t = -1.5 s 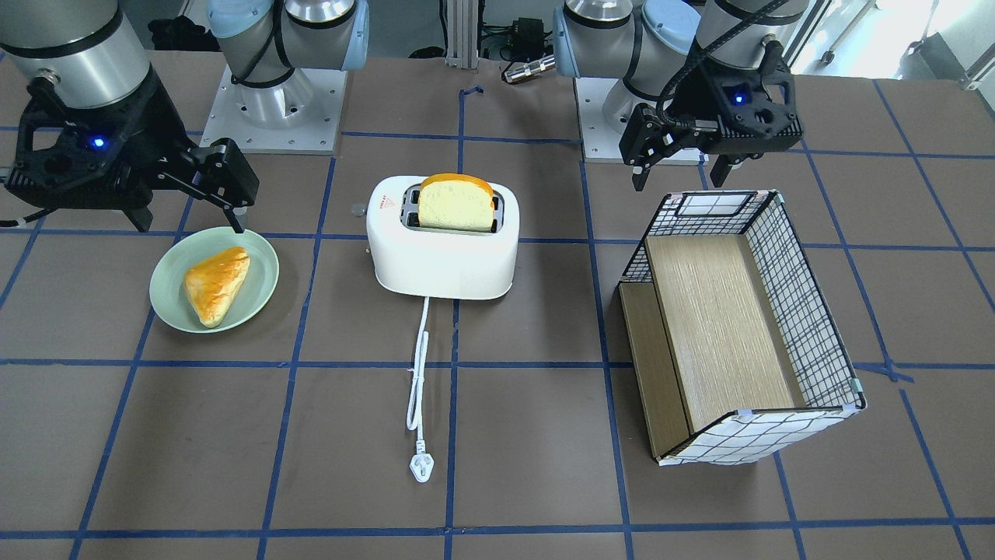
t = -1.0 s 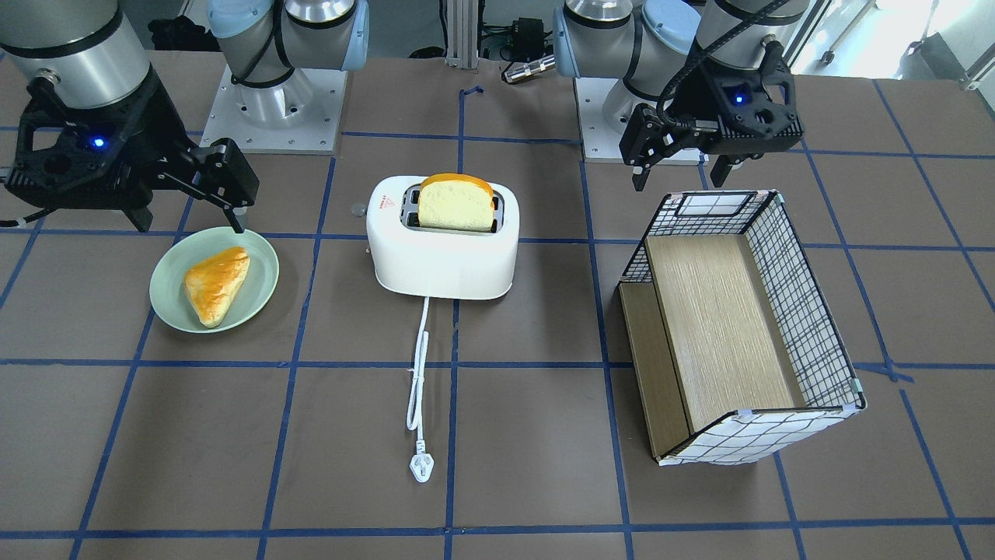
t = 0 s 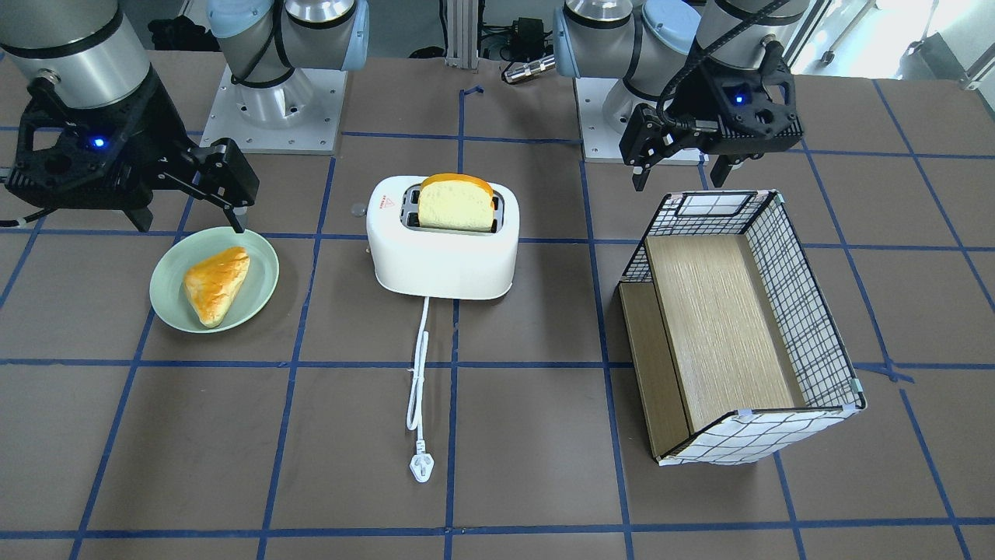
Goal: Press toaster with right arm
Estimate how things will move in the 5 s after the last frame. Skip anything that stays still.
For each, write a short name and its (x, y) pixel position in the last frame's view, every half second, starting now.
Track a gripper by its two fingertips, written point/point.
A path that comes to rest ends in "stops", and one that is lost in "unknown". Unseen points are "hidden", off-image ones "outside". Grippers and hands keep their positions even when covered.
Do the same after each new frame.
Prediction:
robot's right gripper: (242, 226)/(155, 225) (243, 227)/(158, 226) (274, 229)/(198, 231) (302, 216)/(241, 218) (296, 223)/(234, 224) (316, 227)/(259, 227) (345, 218)/(310, 219) (346, 218)/(346, 218) (356, 213)/(356, 213) stops

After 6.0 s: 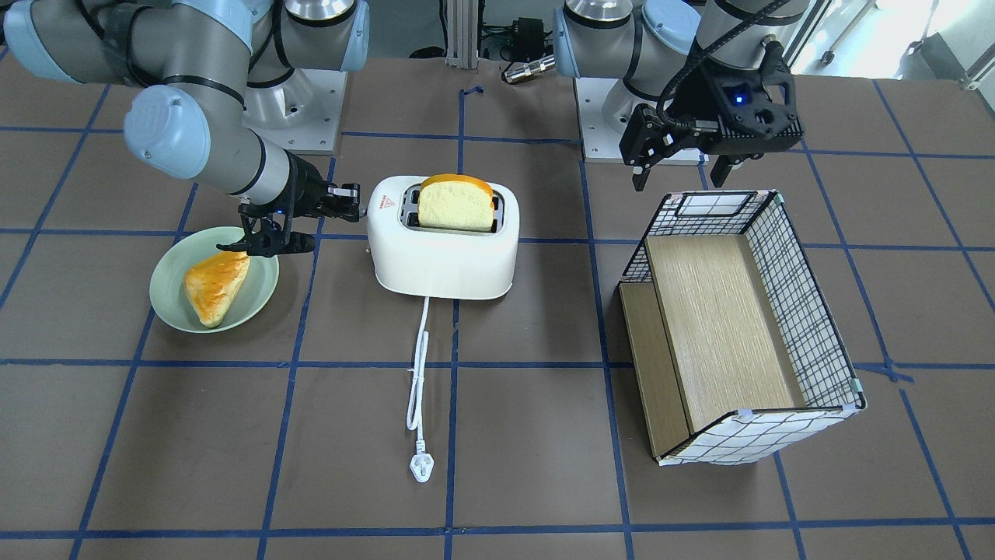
bread slice with orange crust: (456, 208) (456, 208) (456, 213) (456, 219) (456, 224) (456, 229) (456, 222) (456, 208) stops
grey toaster lever: (359, 208) (359, 208) (359, 213) (359, 219) (360, 225) (360, 230) (360, 223) (359, 208) stops
robot's right gripper: (359, 215)/(358, 215) (359, 215)/(358, 215) (360, 218)/(360, 218) (361, 223)/(361, 223) (363, 228)/(362, 228) (363, 234)/(363, 234) (349, 236)/(349, 236) (293, 216)/(293, 216) (223, 220)/(213, 220) (215, 259)/(145, 254) (235, 250)/(147, 244)

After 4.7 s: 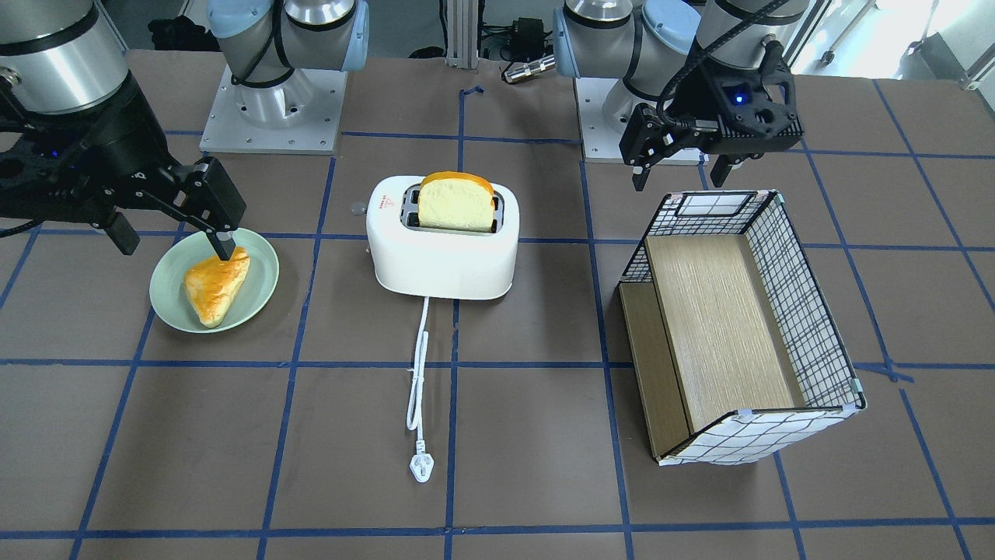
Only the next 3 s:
robot's right gripper: (227, 253)/(140, 248) (243, 250)/(154, 244) (253, 244)/(166, 239) (248, 230)/(163, 223) (238, 237)/(151, 228) (240, 237)/(153, 228) (257, 234)/(172, 228)

